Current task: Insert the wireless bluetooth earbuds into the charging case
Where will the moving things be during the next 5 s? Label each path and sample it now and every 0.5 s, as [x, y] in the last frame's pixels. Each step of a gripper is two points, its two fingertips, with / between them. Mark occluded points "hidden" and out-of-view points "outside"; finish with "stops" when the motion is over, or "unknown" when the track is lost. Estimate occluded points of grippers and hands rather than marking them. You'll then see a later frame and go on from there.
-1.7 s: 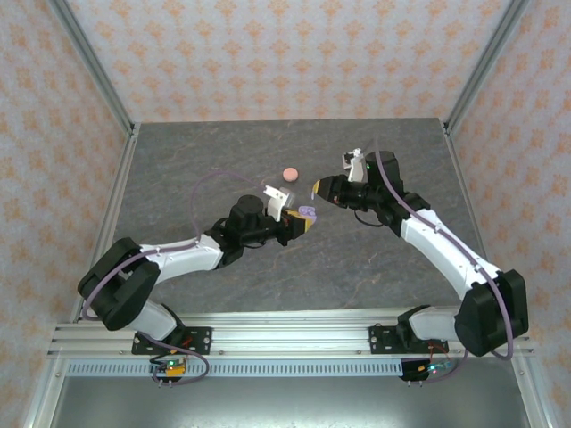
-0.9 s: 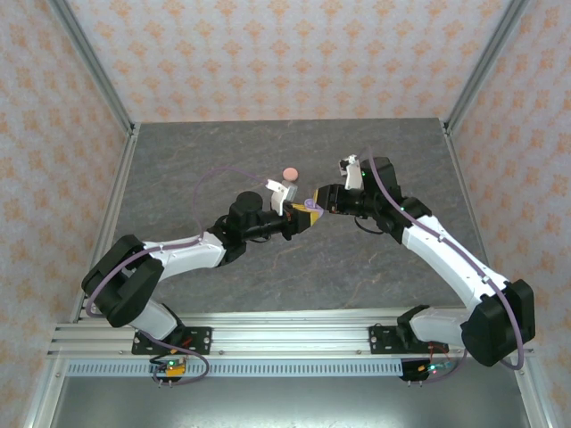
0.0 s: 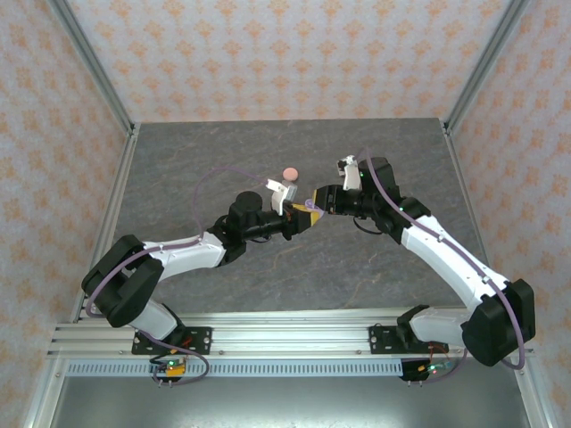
purple charging case: [314, 210] [314, 210] [313, 209] [311, 208] [309, 206] [307, 208] [307, 211] [308, 214] [307, 217] [307, 220] [306, 223]
purple earbud: [312, 205] [313, 205] [312, 206] hidden [312, 207] [312, 207] [310, 209] [307, 211] [305, 214] [304, 218] [303, 222]
robot's left gripper: [314, 212]/[316, 214] [314, 212]/[316, 214] [313, 210]/[315, 212] [312, 211]/[315, 213] [311, 209]/[314, 212] [305, 211]/[308, 214] [305, 213]/[308, 217] [306, 217]/[309, 221] [306, 217]/[309, 221] [305, 220]/[308, 224] [304, 226]/[307, 231]
robot's right gripper: [314, 197]/[319, 197] [314, 198]/[319, 198] [313, 200]/[318, 200] [310, 201]/[320, 201] [313, 200]/[326, 200] [317, 201]/[320, 201] [312, 203]/[314, 203] [306, 205]/[308, 205] [302, 206]/[309, 206] [311, 198]/[321, 198] [307, 204]/[312, 204]

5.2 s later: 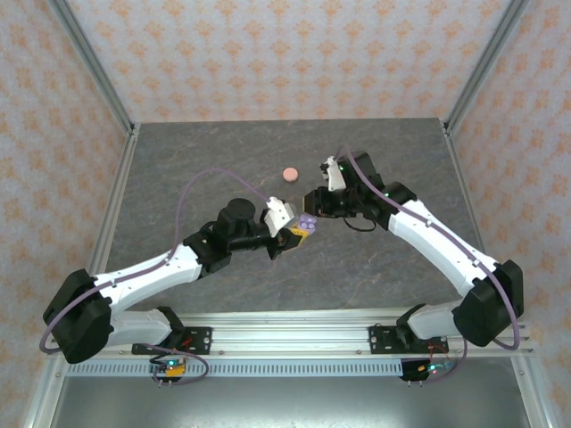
purple charging case: [306, 224] [305, 227] [302, 224] [292, 208] [286, 199] hidden hidden hidden [291, 208] stops
robot's left gripper: [304, 227]/[306, 232] [304, 229]/[306, 234] [302, 226]/[305, 230] [297, 216]/[301, 219] [281, 200]/[285, 200] [286, 202]/[290, 201] [288, 207]/[292, 206] [285, 210]/[295, 207] [269, 207]/[288, 205] [232, 198]/[254, 199] [182, 200]/[208, 199]
robot's right gripper: [304, 206]/[309, 206] [302, 212]/[306, 212] [302, 215]/[306, 215] [317, 205]/[325, 206] [350, 203]/[359, 206] [351, 210]/[360, 213] [351, 210]/[359, 213] [349, 212]/[358, 215] [352, 210]/[363, 214] [380, 207]/[392, 210] [407, 208]/[421, 213]

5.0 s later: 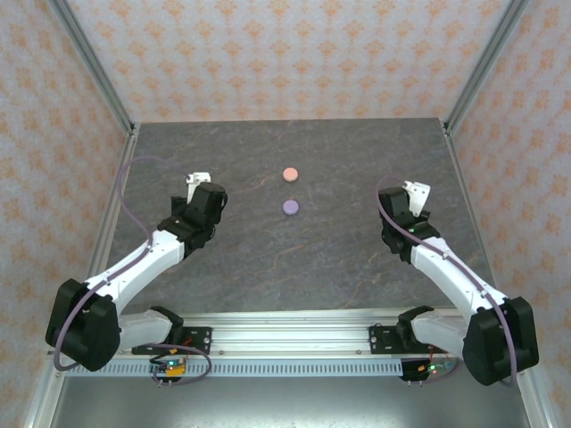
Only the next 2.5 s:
robot's left gripper: [182, 200]/[208, 199] [166, 206]/[194, 205] [175, 199]/[204, 198] stops
robot's right gripper: [406, 208]/[421, 213] [418, 211]/[436, 220] [401, 202]/[424, 211] [396, 194]/[419, 201] [387, 197]/[416, 205] [387, 196]/[416, 204]

